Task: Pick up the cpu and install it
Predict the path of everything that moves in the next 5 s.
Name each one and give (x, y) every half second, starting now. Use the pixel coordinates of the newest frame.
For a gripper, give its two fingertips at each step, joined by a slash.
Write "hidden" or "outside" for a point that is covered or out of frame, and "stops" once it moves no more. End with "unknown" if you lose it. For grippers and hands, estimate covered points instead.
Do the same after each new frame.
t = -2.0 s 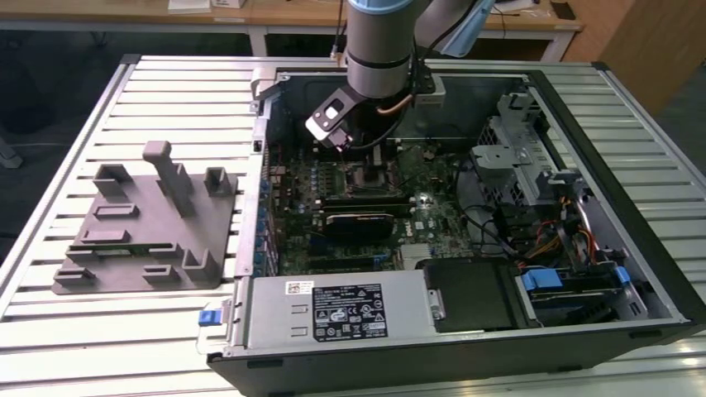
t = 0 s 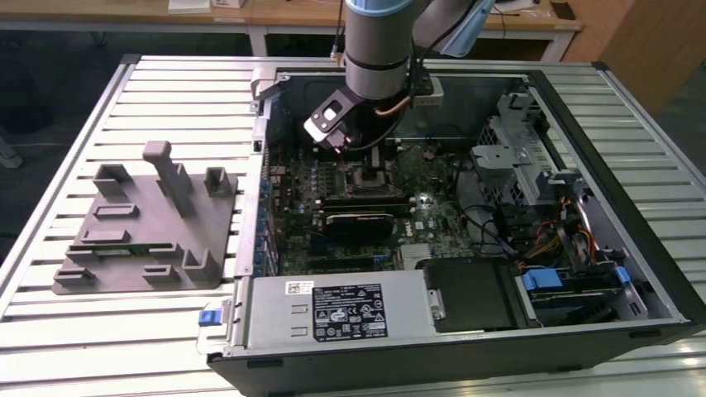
gripper: (368, 181)/(368, 181) (368, 182)/(368, 182) (368, 182)/(368, 182) (368, 182)/(368, 182) (368, 181)/(368, 181) (369, 177)/(369, 177) (370, 171)/(370, 171) (370, 165)/(370, 164) stops

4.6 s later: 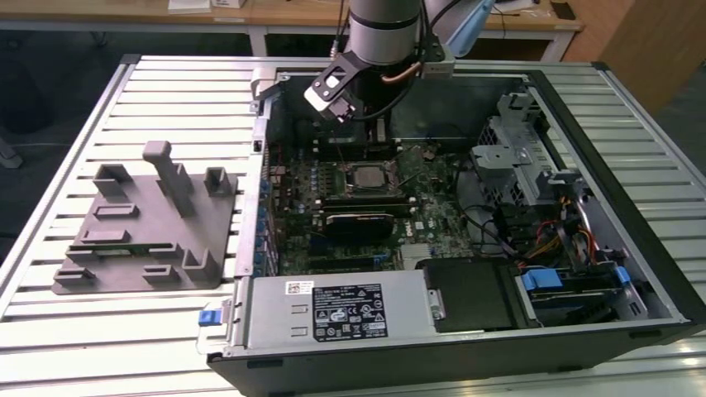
gripper: (373, 162)/(373, 162) (373, 162)/(373, 161) (373, 162)/(373, 161) (373, 159)/(373, 159) (374, 154)/(374, 154) (374, 153)/(374, 152) (377, 153)/(377, 152) (388, 152)/(388, 152) (400, 152)/(400, 152) (413, 152)/(413, 151) (426, 151)/(426, 151)

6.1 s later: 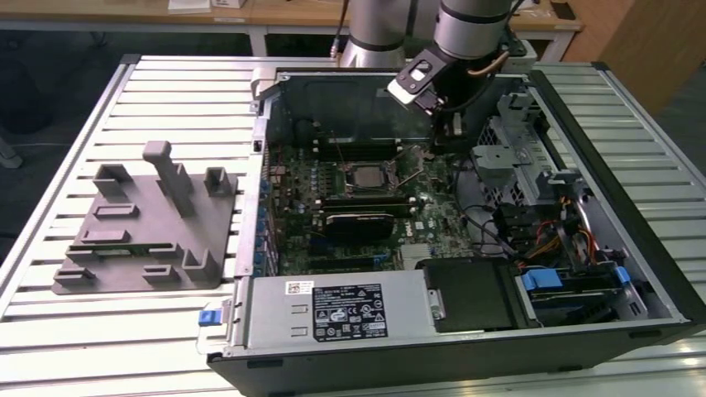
metal CPU socket retention frame: (406, 167) (406, 167) (406, 167) (406, 167) (405, 166) (405, 165) (404, 164) (396, 162) (390, 161) stops
gripper: (434, 155)/(434, 155) (433, 159)/(433, 159) (432, 162)/(432, 162) (432, 163)/(432, 163) (431, 163)/(431, 163) (429, 164)/(429, 163) (422, 164)/(422, 164) (412, 164)/(412, 164) (399, 164)/(399, 164) stops

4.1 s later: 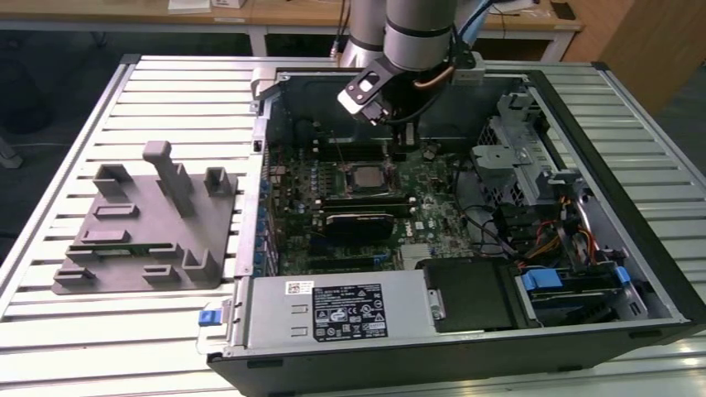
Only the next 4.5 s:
metal CPU socket retention frame: (388, 161) (388, 161) (387, 161) (386, 161) (385, 161) (377, 169) (370, 178) stops
gripper: (397, 164)/(397, 164) (395, 164)/(395, 164) (393, 165)/(393, 165) (390, 166)/(390, 166) (389, 166)/(389, 166) (384, 168)/(384, 168) (378, 170)/(378, 170) (372, 172)/(372, 172) stops

